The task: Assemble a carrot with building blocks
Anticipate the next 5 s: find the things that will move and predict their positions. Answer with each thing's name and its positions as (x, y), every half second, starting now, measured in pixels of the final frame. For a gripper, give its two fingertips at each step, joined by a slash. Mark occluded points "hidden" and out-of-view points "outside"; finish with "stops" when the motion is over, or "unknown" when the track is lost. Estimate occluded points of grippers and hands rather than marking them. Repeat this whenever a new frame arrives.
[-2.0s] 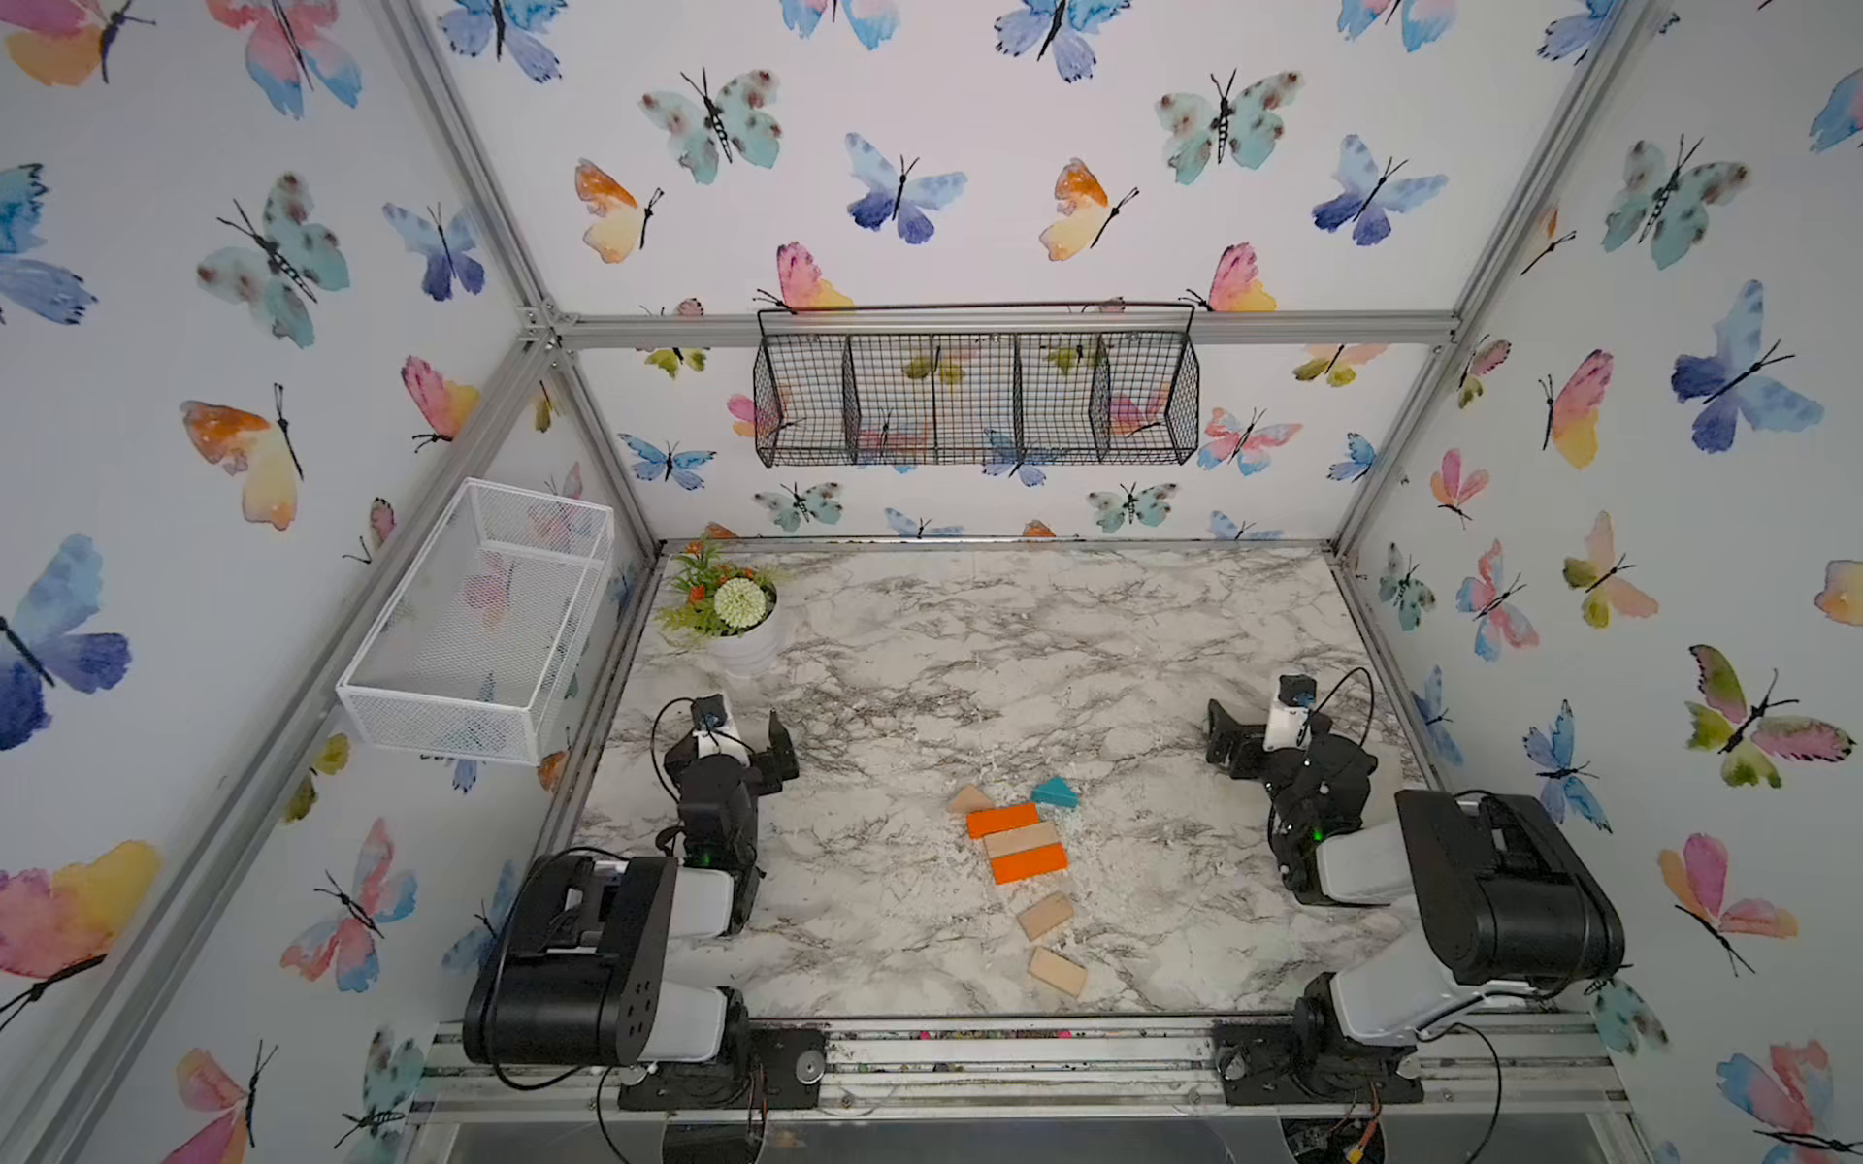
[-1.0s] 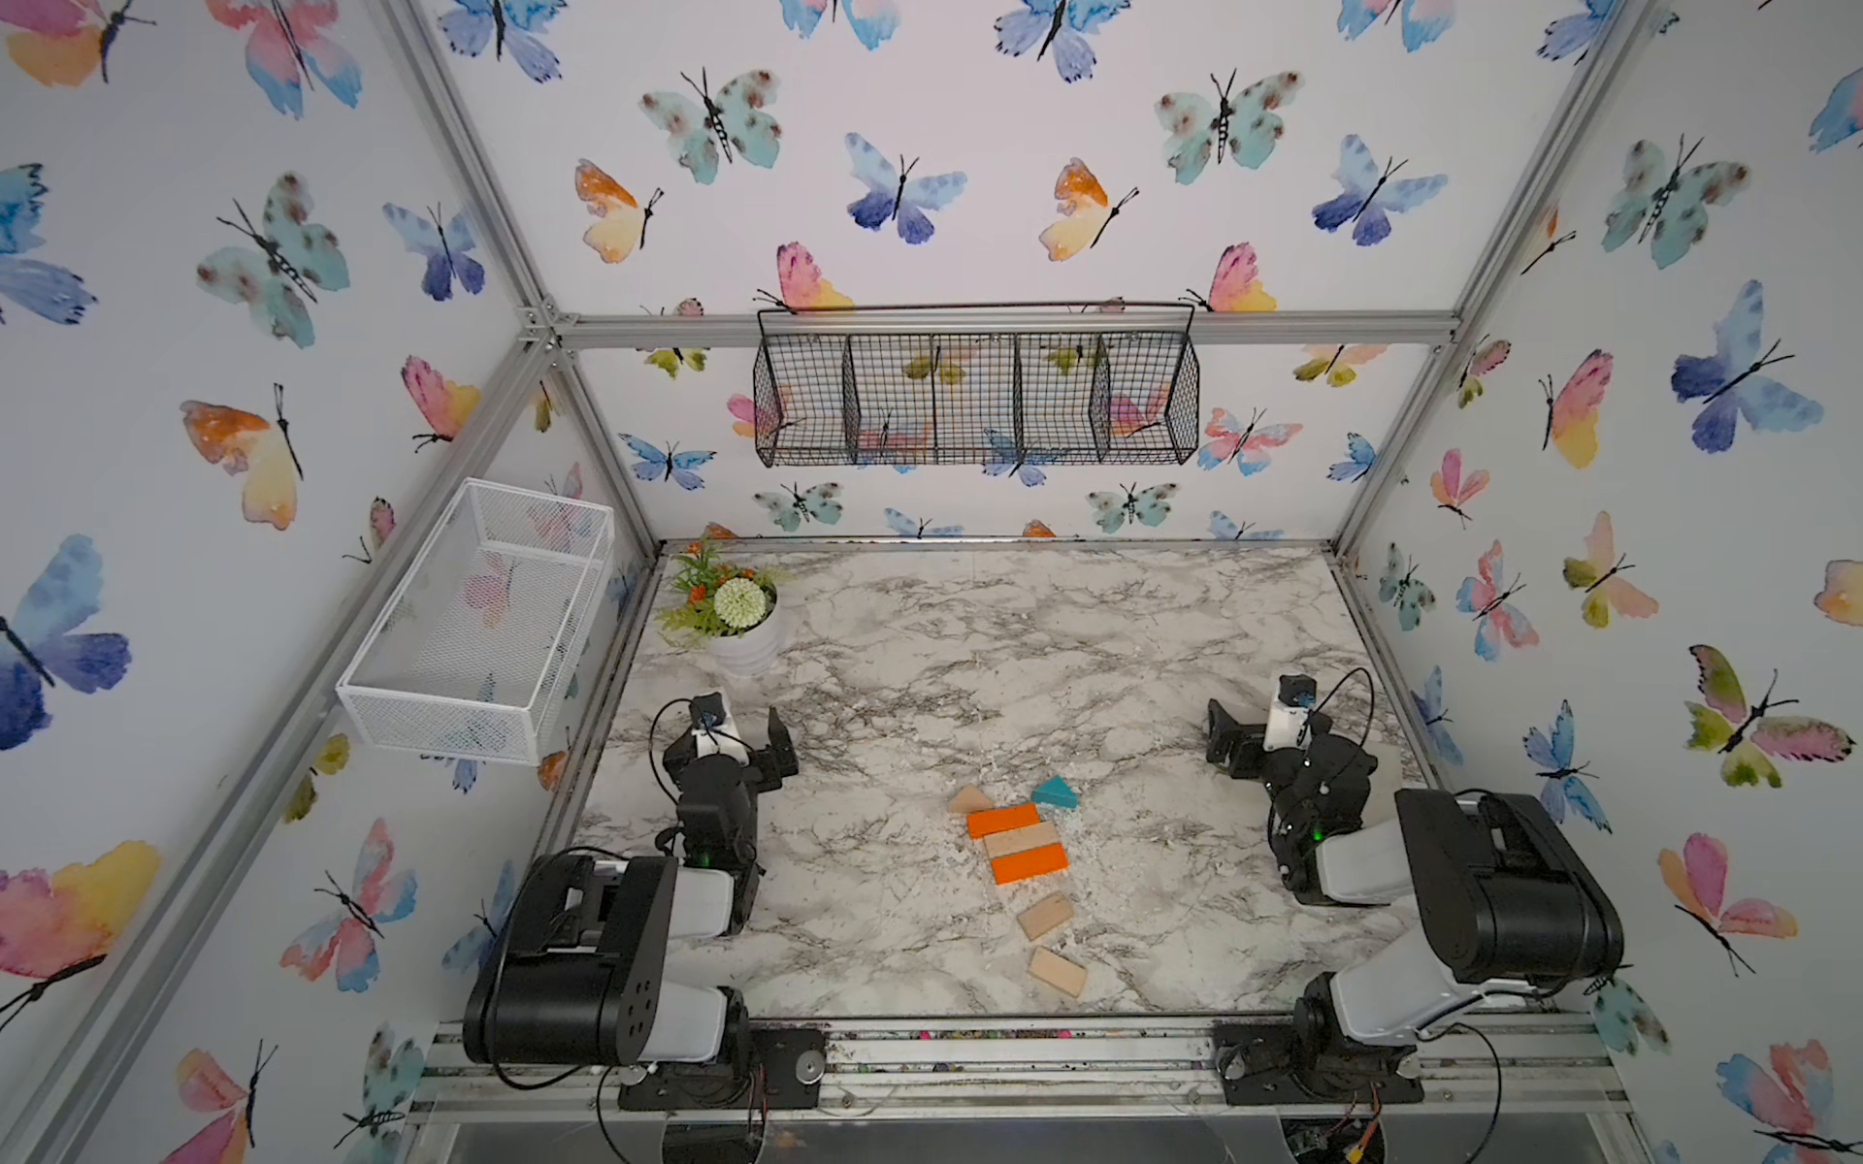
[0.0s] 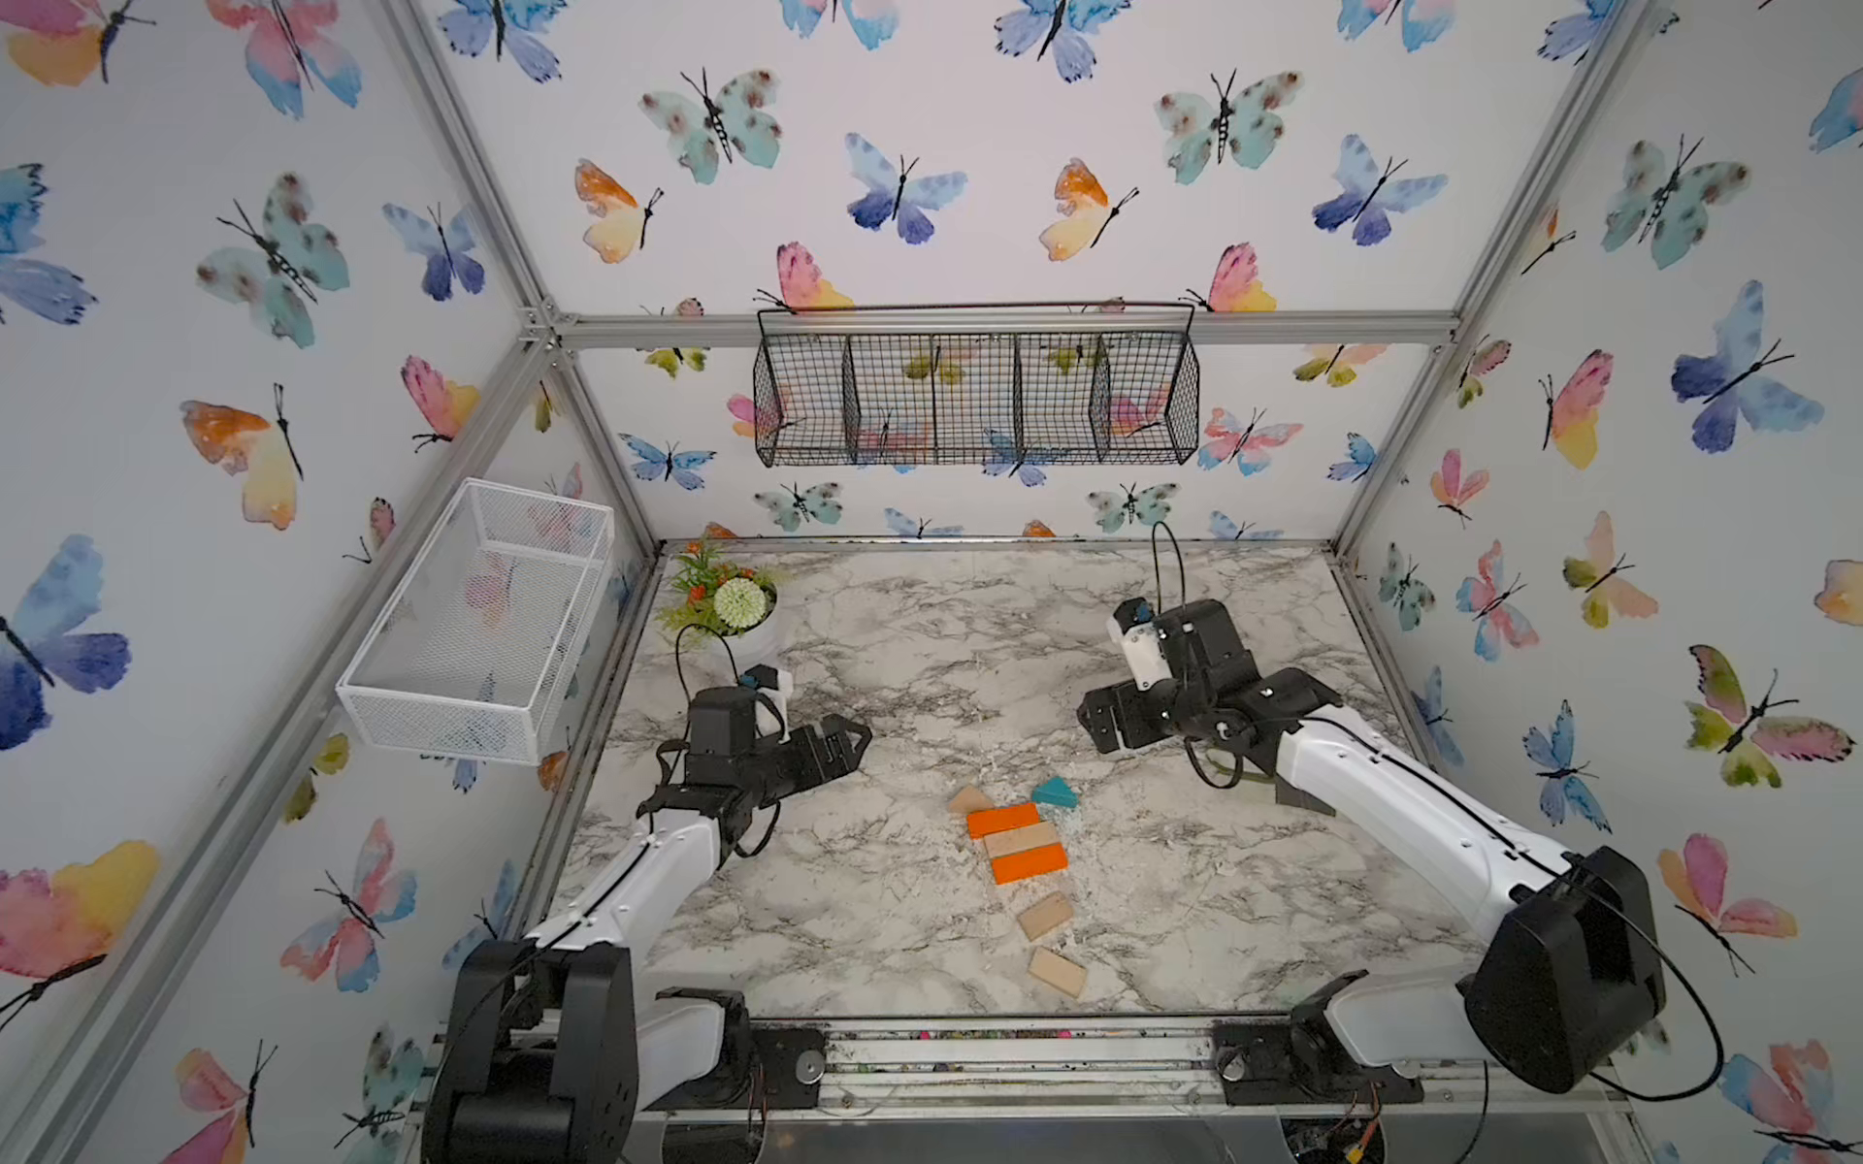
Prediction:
left gripper: (870, 733)/(838, 719) (919, 785)/(905, 766) (964, 826)/(964, 800) (964, 821)/(964, 794) (975, 812)/(978, 786) (973, 816)/(981, 790) (971, 820)/(984, 794) (968, 824)/(986, 797) (963, 821)/(983, 792) (972, 794)/(988, 765) (970, 763)/(982, 734)
right gripper: (1100, 748)/(1080, 710) (1081, 803)/(1061, 763) (1059, 844)/(1036, 800) (1059, 809)/(1042, 771) (1051, 803)/(1036, 768) (1053, 795)/(1038, 760) (1055, 787)/(1041, 752) stops

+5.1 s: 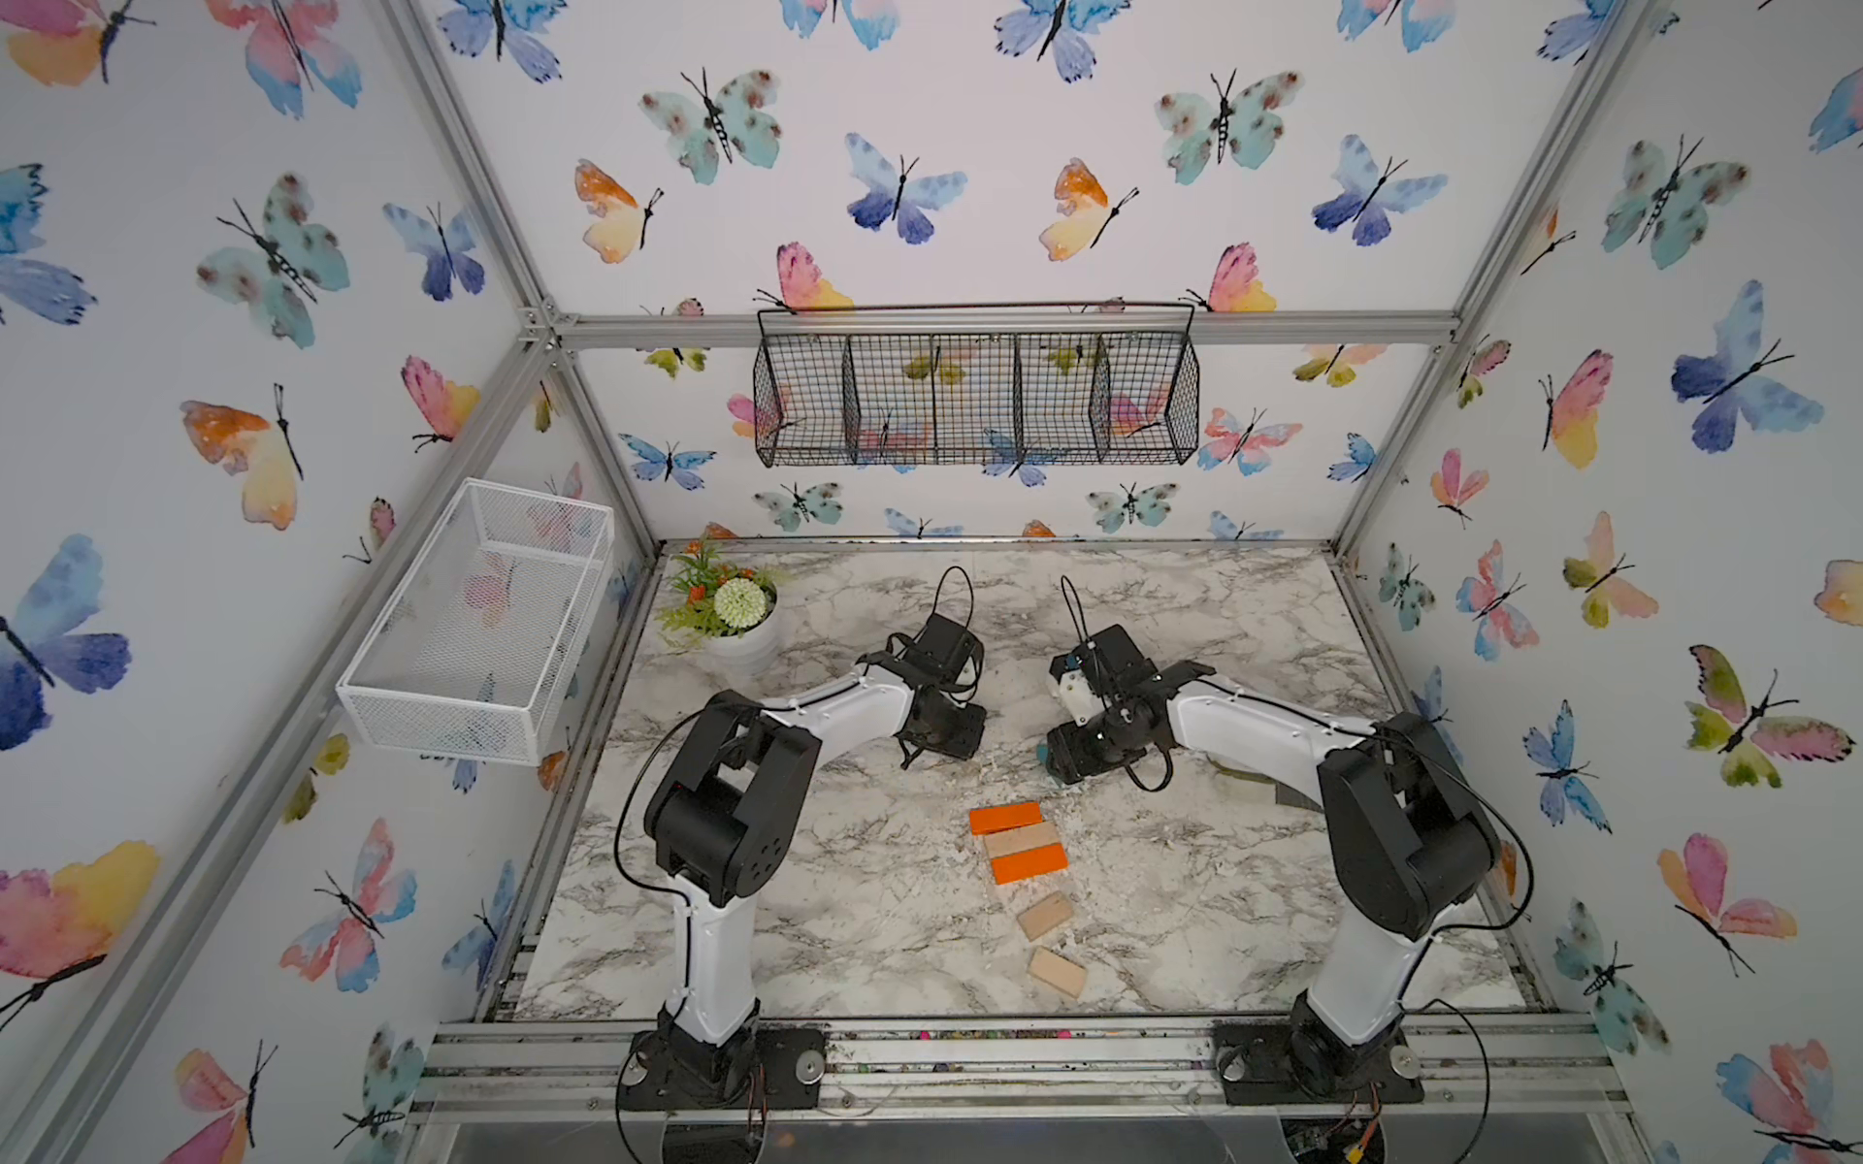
left gripper: (969, 757)/(981, 727) (958, 754)/(964, 727) (958, 765)/(958, 742) (964, 762)/(962, 741) (955, 761)/(952, 744) (939, 774)/(938, 758) (955, 785)/(951, 770) (973, 776)/(968, 763) (978, 771)/(972, 760) (978, 775)/(972, 763) (976, 789)/(970, 777)
right gripper: (1059, 780)/(1048, 745) (1059, 786)/(1048, 751) (1048, 762)/(1042, 727) (1036, 754)/(1039, 720) (1042, 754)/(1048, 723) (1056, 757)/(1060, 727) (1044, 766)/(1050, 734) (1029, 771)/(1037, 739) (1018, 768)/(1027, 739) (1009, 767)/(1018, 742) (1005, 761)/(1016, 740)

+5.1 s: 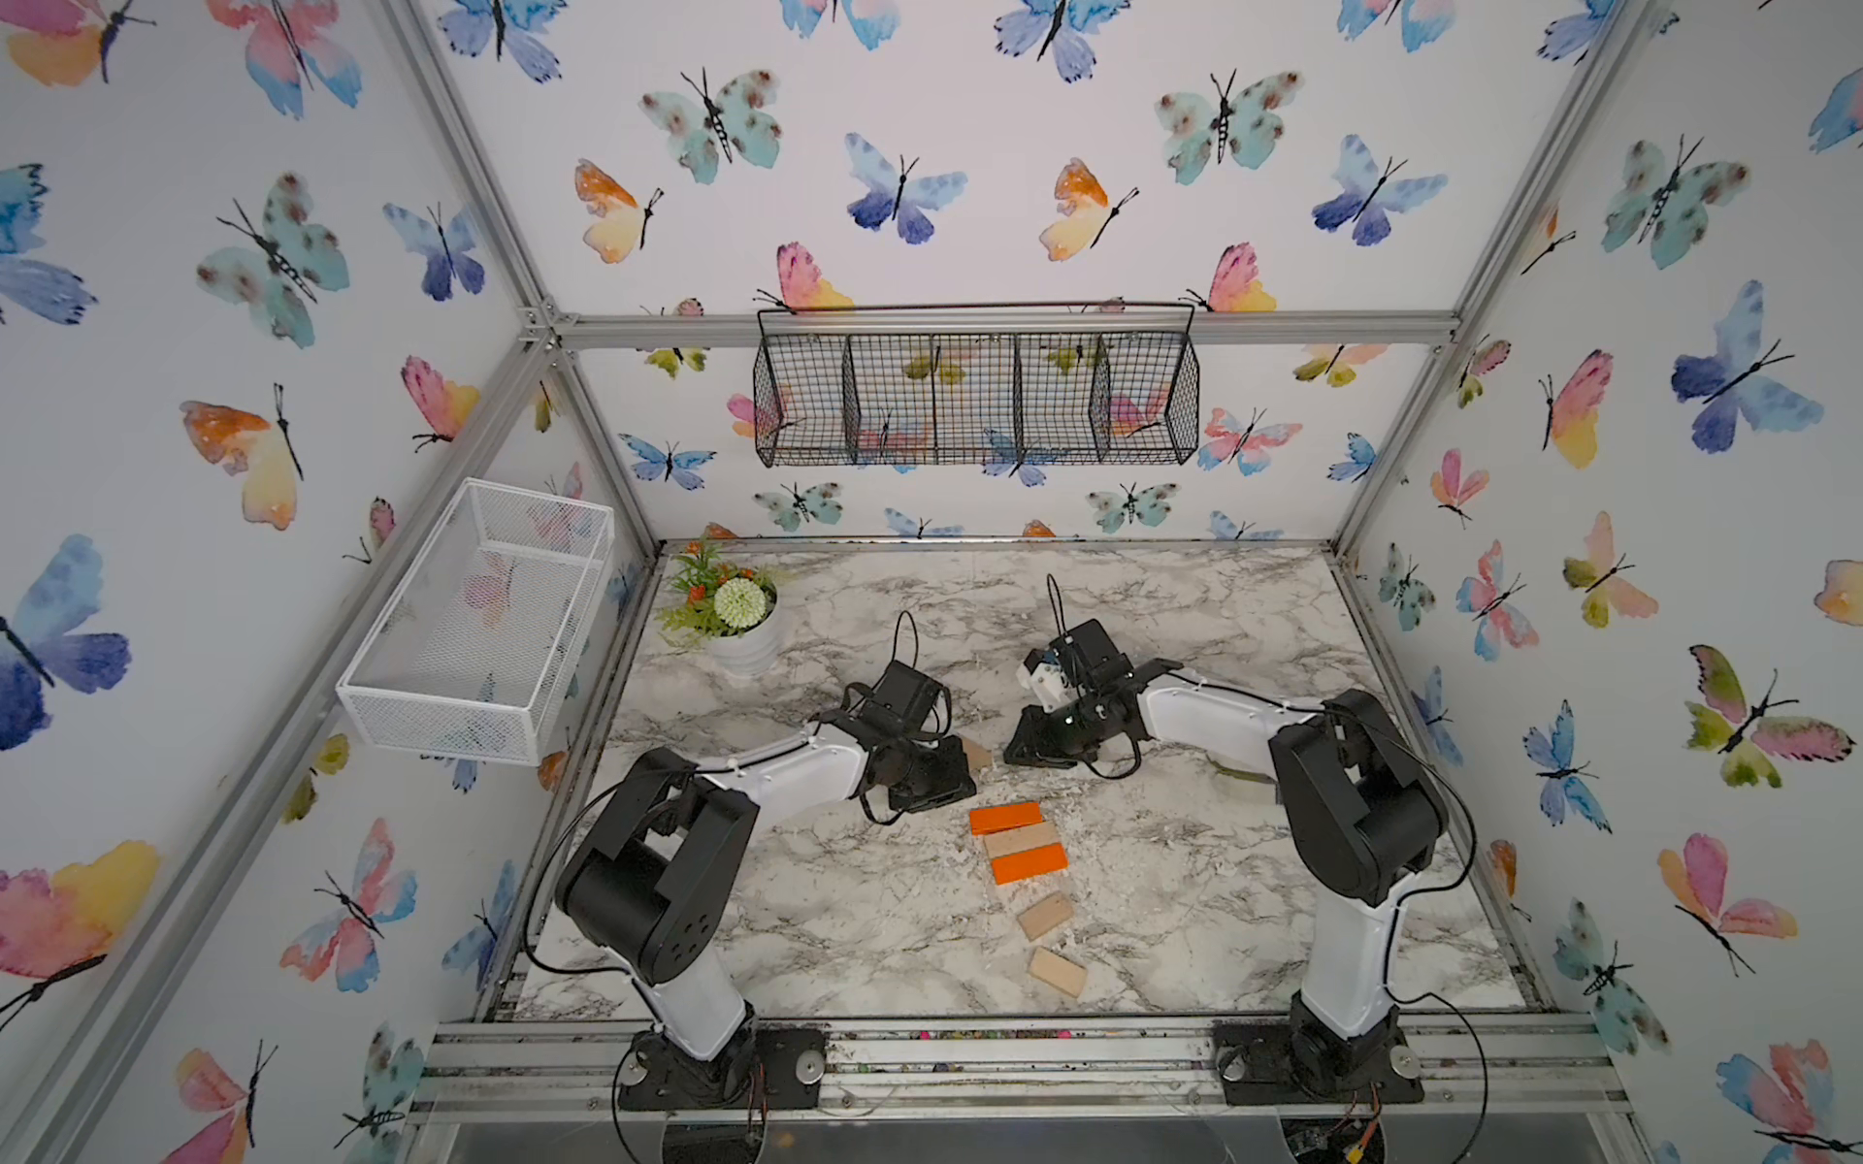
left gripper: (975, 792)/(969, 780) (977, 805)/(972, 793) (979, 819)/(976, 807) (982, 828)/(979, 816) (986, 822)/(983, 810) (985, 821)/(982, 809) (984, 809)/(981, 797) (986, 798)/(983, 787) stops
right gripper: (1004, 760)/(1016, 739) (1010, 780)/(1019, 761) (1015, 801)/(1022, 783) (1020, 816)/(1026, 798) (1026, 808)/(1032, 788) (1032, 806)/(1038, 783) (1012, 792)/(1020, 773) (1015, 783)/(1024, 763) (1026, 792)/(1033, 772) (1030, 807)/(1036, 785) (1026, 809)/(1032, 786)

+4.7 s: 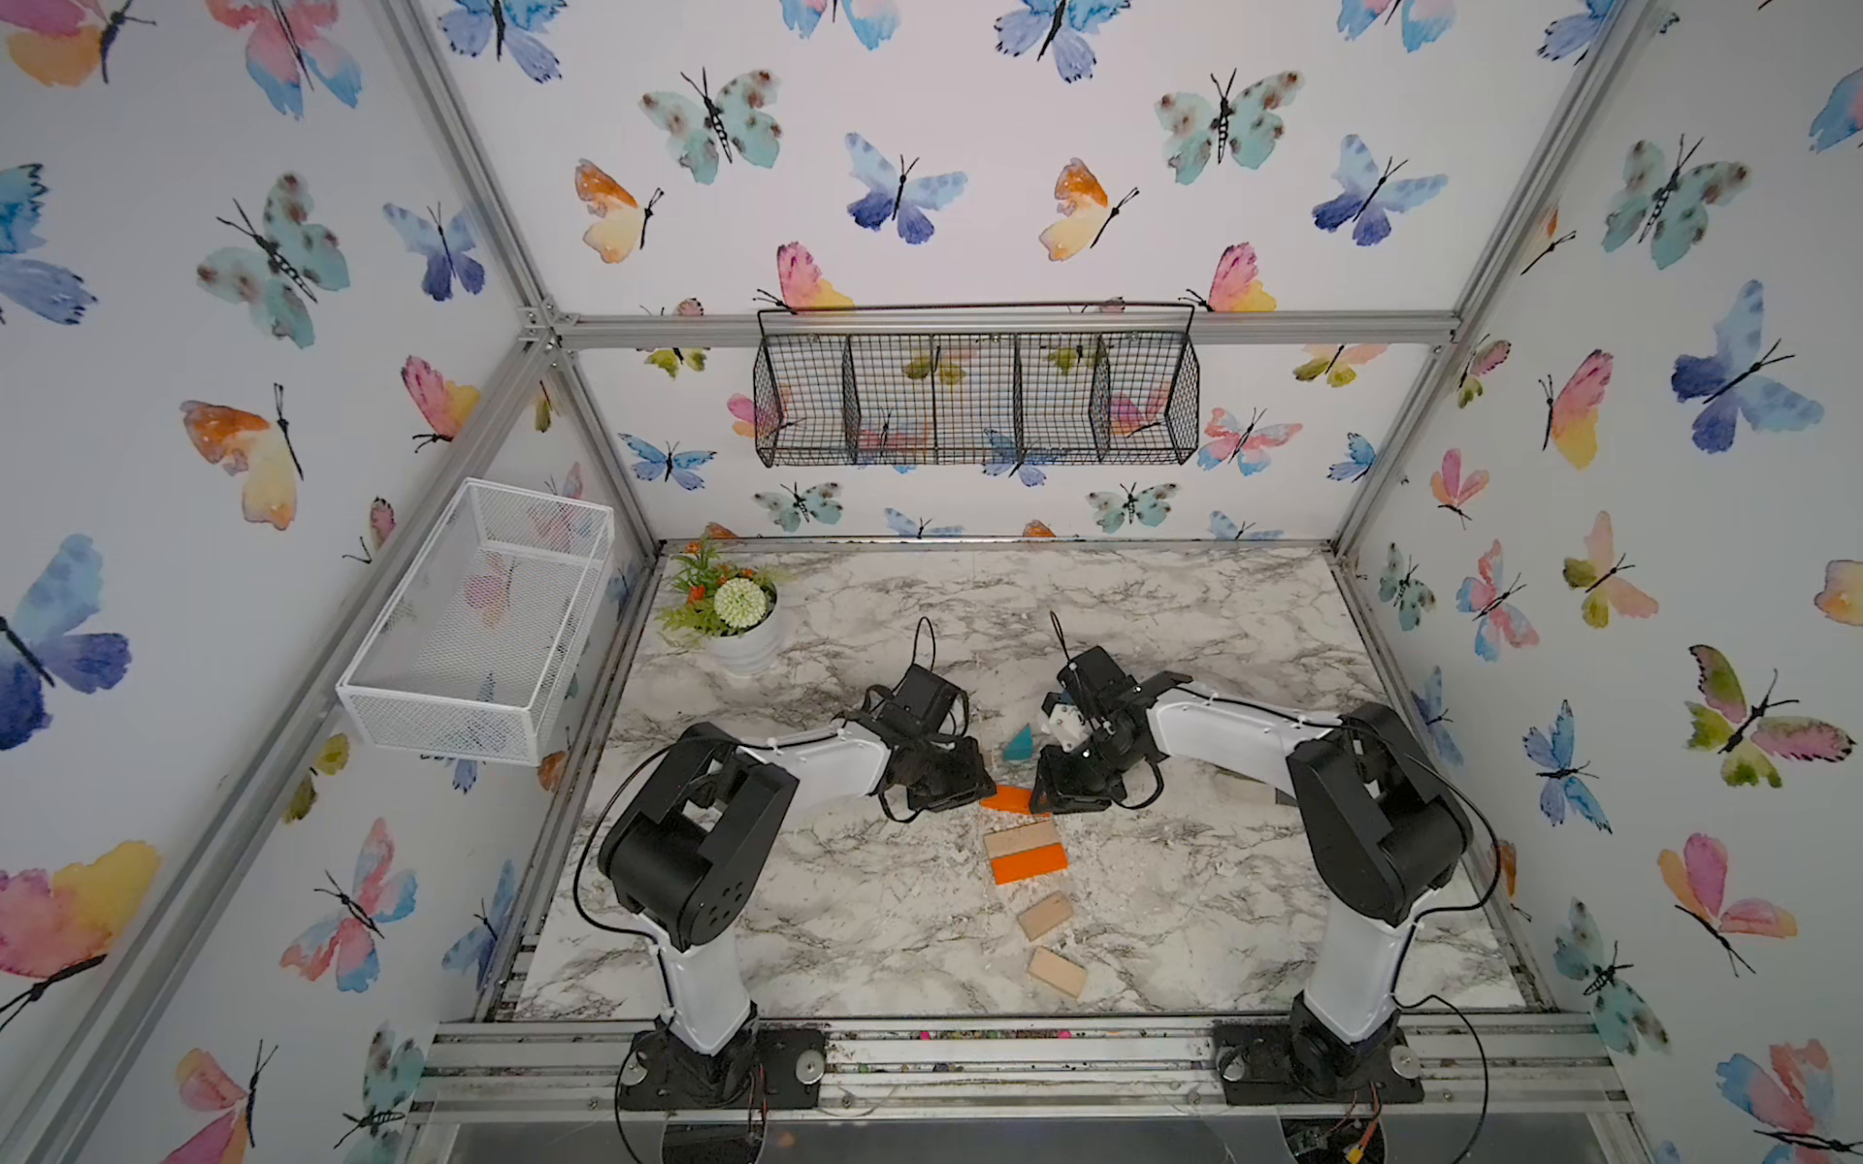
left gripper: (993, 792)/(990, 780) (980, 792)/(978, 780) (978, 792)/(975, 780) (972, 783)/(969, 771) (981, 774)/(975, 765) (984, 774)/(978, 762) (978, 844)/(975, 832) (1002, 839)/(996, 827) (1029, 804)/(1023, 792) (1036, 795)/(1030, 782) (1042, 786)/(1036, 772)
right gripper: (1030, 812)/(1036, 789) (1023, 807)/(1029, 784) (1019, 789)/(1025, 768) (1013, 777)/(1019, 757) (1007, 774)/(1013, 757) (1007, 780)/(1013, 760) (1042, 835)/(1048, 815) (1041, 841)/(1047, 821) (1029, 818)/(1035, 798) stops

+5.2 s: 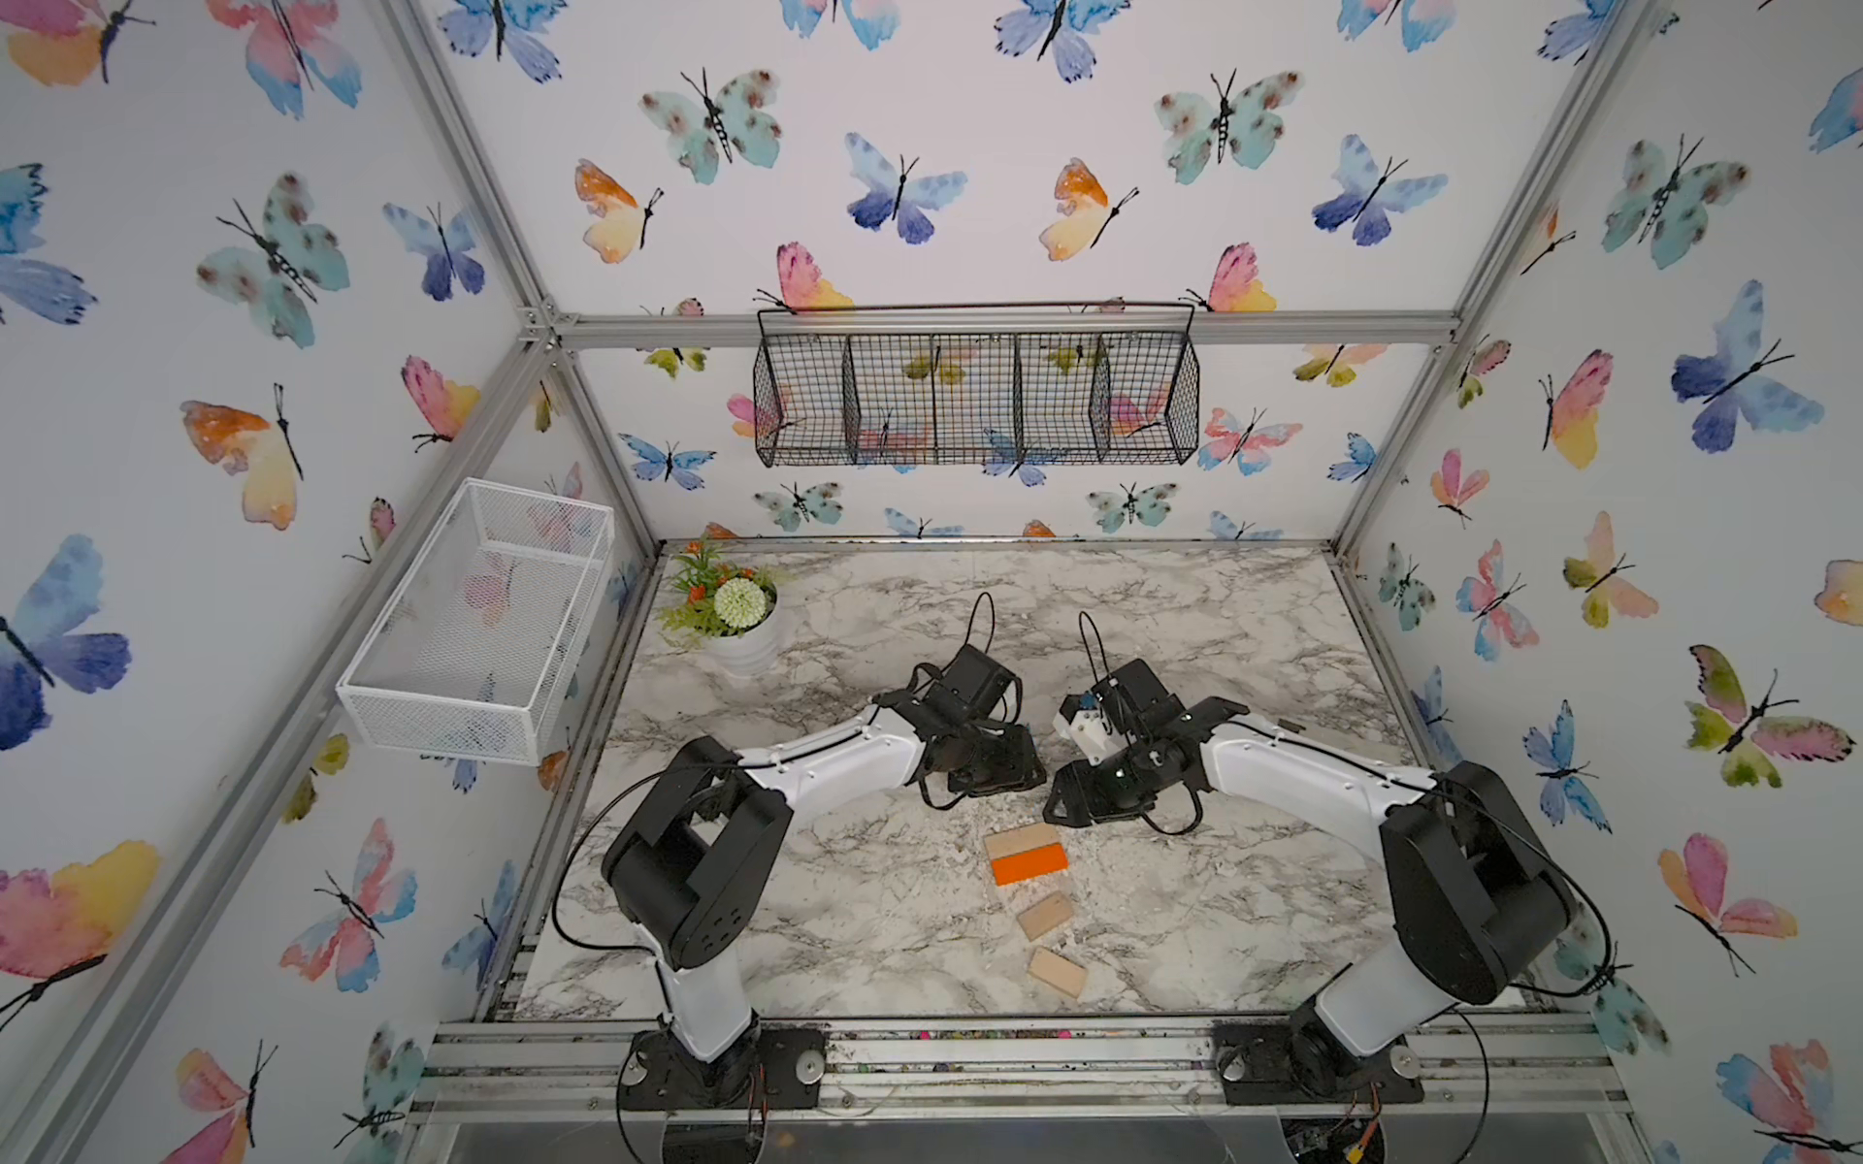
left gripper: (1045, 783)/(1039, 768) (1004, 819)/(998, 805) (991, 884)/(989, 866) (1010, 878)/(1011, 856) (986, 837)/(986, 806) (840, 726)/(829, 691) (816, 716)/(811, 700) (793, 706)/(792, 708) stops
right gripper: (1045, 821)/(1048, 800) (1043, 825)/(1048, 805) (1050, 832)/(1053, 811) (1059, 849)/(1060, 825) (1082, 810)/(1071, 781) (1173, 724)/(1166, 682) (1188, 735)/(1188, 687) (1202, 746)/(1210, 692) stops

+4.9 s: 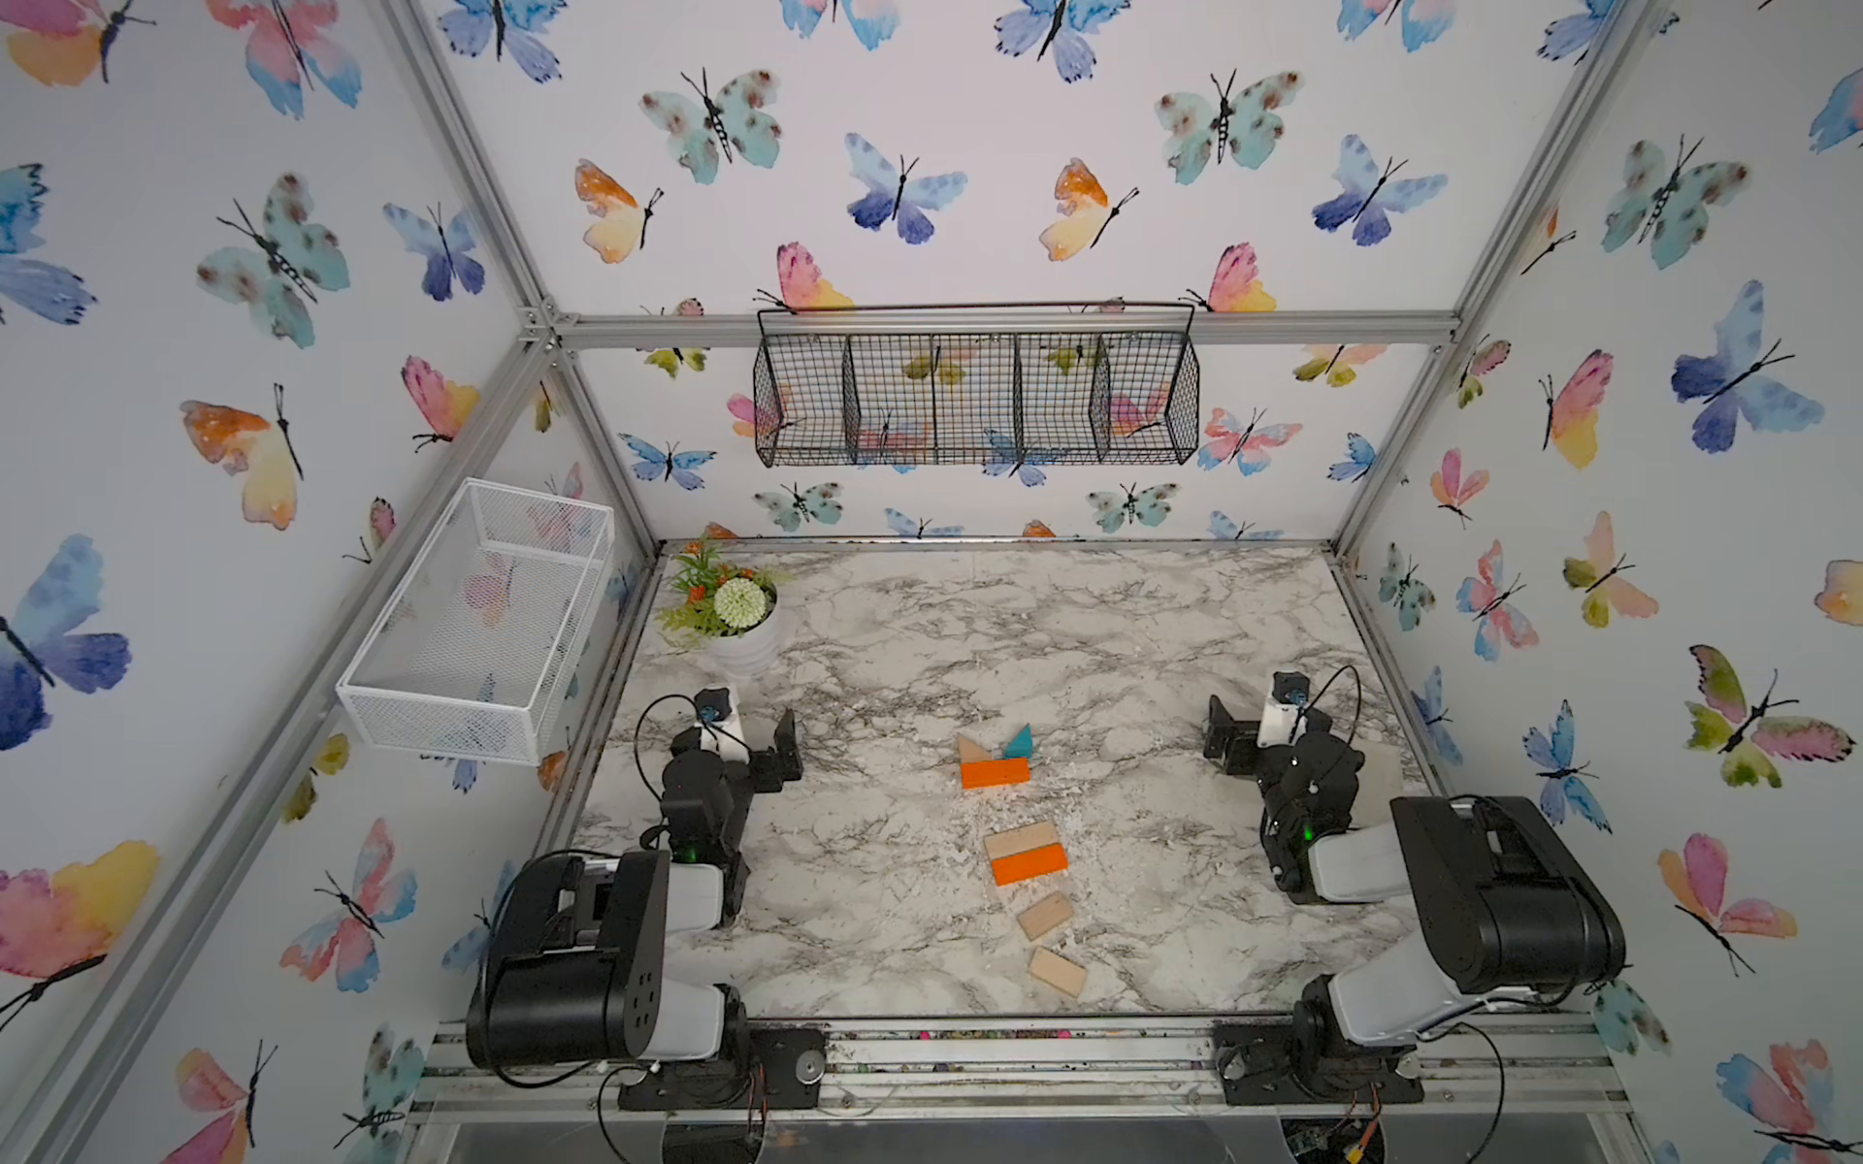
left gripper: (789, 704)/(789, 710) (789, 704)/(789, 710) (789, 704)/(789, 710) (789, 704)/(789, 710) (789, 704)/(789, 710) (835, 750)/(844, 712) (928, 841)/(941, 797) (960, 878)/(969, 844) (974, 875)/(980, 853) (998, 872)/(1002, 856) (997, 872)/(1000, 860)
right gripper: (1205, 748)/(1214, 693) (1205, 748)/(1214, 693) (1205, 748)/(1214, 693) (1205, 749)/(1212, 694) (1205, 751)/(1211, 695) (1129, 728)/(1110, 677) (1096, 793)/(1073, 759) (1071, 837)/(1056, 815) (1046, 843)/(1041, 824) (1030, 840)/(1032, 824) (1030, 840)/(1033, 826)

